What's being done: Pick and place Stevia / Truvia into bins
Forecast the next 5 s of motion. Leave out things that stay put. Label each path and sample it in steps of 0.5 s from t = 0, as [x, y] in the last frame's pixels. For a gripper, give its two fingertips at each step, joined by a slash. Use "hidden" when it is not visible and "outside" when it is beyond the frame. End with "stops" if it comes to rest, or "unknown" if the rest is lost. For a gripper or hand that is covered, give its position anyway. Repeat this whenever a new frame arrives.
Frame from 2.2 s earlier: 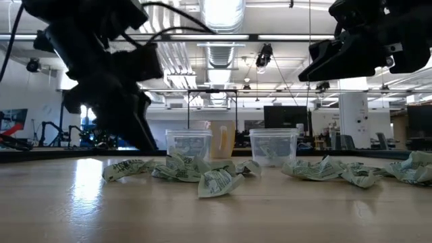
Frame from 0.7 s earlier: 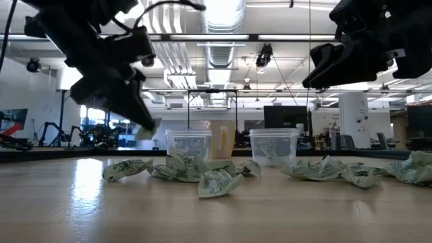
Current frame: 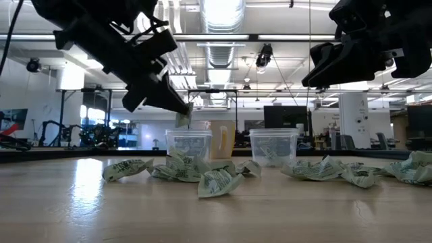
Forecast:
green sweetener packet: [184, 115] [186, 136] [188, 152] stops
green sweetener packet: [417, 163] [417, 163] [417, 163] [417, 163] [416, 163] [411, 162] [406, 161] [401, 161] [394, 160] [388, 158] [344, 110]
robot's left gripper: [185, 110]/[185, 110] [186, 106]/[187, 111] [182, 84]/[182, 89] [177, 82]/[176, 86] [177, 82]/[175, 86] [177, 83]/[175, 86] [175, 86]/[173, 90] stops
robot's right gripper: [308, 84]/[304, 84] [311, 88]/[306, 88] [374, 109]/[365, 111] outside/[425, 122] [430, 152]/[416, 147] outside/[420, 154] [426, 162]/[396, 150] [422, 162]/[392, 151] [404, 169]/[377, 157] [390, 161]/[388, 160] [349, 106]/[349, 106]

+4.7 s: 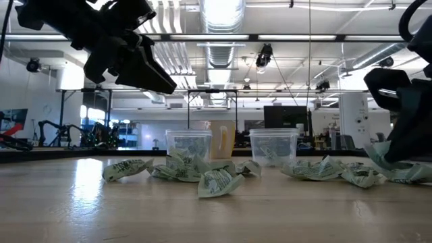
green sweetener packet: [385, 156] [316, 79] [277, 99] [277, 102] [269, 153] stops
green sweetener packet: [127, 169] [127, 169] [127, 169] [127, 169] [127, 169] [127, 169] [127, 169] [125, 169] [124, 165] [137, 121] [151, 76]
green sweetener packet: [219, 184] [219, 184] [219, 184] [219, 184] [219, 184] [219, 184] [219, 184] [217, 184] [210, 184] stops
robot's left gripper: [174, 87]/[172, 91] [174, 87]/[173, 91] [173, 88]/[172, 92] [173, 88]/[171, 93] [173, 90]/[170, 94] [148, 110]/[136, 109] [150, 147]/[141, 148] [138, 178]/[128, 181] [135, 174]/[129, 176] [133, 171]/[132, 171] [166, 75]/[166, 75]
robot's right gripper: [384, 157]/[383, 157] [312, 78]/[312, 78] [272, 96]/[272, 96] [273, 99]/[273, 99] [276, 99]/[273, 99] [294, 79]/[289, 80] [300, 74]/[295, 75] [302, 77]/[297, 78] stops

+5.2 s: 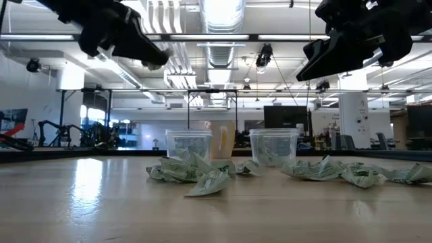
green sweetener packet: [157, 59] [172, 91] [183, 101] [190, 104] [190, 114] [191, 148] stops
robot's left gripper: [165, 61]/[165, 61] [179, 94]/[179, 94] [191, 100]/[191, 100] [195, 109]/[195, 109] [195, 109]/[194, 109] [194, 108]/[193, 111] [189, 114]/[188, 117] [187, 115]/[185, 118] stops
robot's right gripper: [302, 78]/[298, 79] [301, 78]/[299, 79] [302, 79]/[299, 79] [302, 79]/[299, 79] [302, 79]/[299, 79] [302, 79]/[299, 79] [337, 88]/[331, 90] [390, 89]/[381, 91] [430, 102]/[417, 104] outside/[425, 144] outside

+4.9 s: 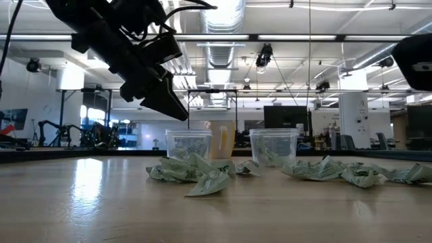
green sweetener packet: [404, 174] [404, 174] [404, 174] [400, 173] [396, 169] [396, 154] [377, 109] [319, 72] [296, 81] [281, 102] [275, 111]
robot's right gripper: outside outside/[429, 143] outside/[413, 159] outside/[402, 168] [418, 181]/[398, 169] [410, 177]/[409, 177] [383, 122]/[383, 122] [318, 73]/[318, 73] [292, 84]/[292, 84] [277, 112]/[277, 111] [276, 116]/[276, 116]

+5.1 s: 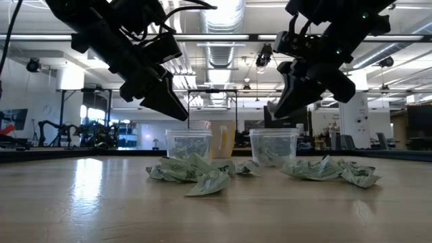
green sweetener packet: [275, 111] [278, 148] stops
green sweetener packet: [187, 168] [187, 168] [187, 168] [187, 168] [187, 168] [187, 168] [187, 168] [191, 168] [196, 167] [200, 167] [204, 166]
robot's left gripper: [185, 116]/[184, 119] [185, 116]/[184, 119] [182, 88]/[179, 89] [165, 83]/[155, 84] [175, 126]/[162, 132] [180, 154]/[167, 161] [178, 157]/[165, 165] [181, 170]/[169, 179] [185, 165]/[173, 173] [186, 164]/[177, 170] [184, 166]/[183, 166]
robot's right gripper: [276, 116]/[276, 116] [274, 115]/[272, 113] [280, 103]/[278, 101] [314, 56]/[309, 56] [319, 53]/[314, 54] stops

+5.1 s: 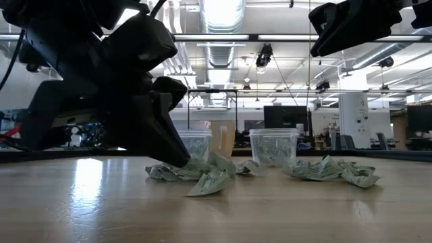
green sweetener packet: [205, 166] [221, 121] [208, 114] [196, 108] [193, 111] [190, 120] [189, 138] [188, 146] stops
robot's left gripper: [186, 164]/[186, 164] [202, 119]/[202, 119] [189, 93]/[189, 93] [183, 105]/[183, 105] [181, 108]/[181, 108] [176, 112]/[176, 112] [176, 109]/[176, 115] [175, 106]/[174, 113] [172, 105]/[170, 112] stops
robot's right gripper: [319, 54]/[314, 55] [319, 55]/[314, 55] [319, 54]/[314, 55] [319, 55]/[314, 55] [319, 55]/[314, 55] [319, 55]/[314, 55] [320, 57]/[315, 58] [347, 61]/[338, 63] [351, 122]/[341, 123] [349, 150]/[341, 149] [350, 157]/[342, 156]

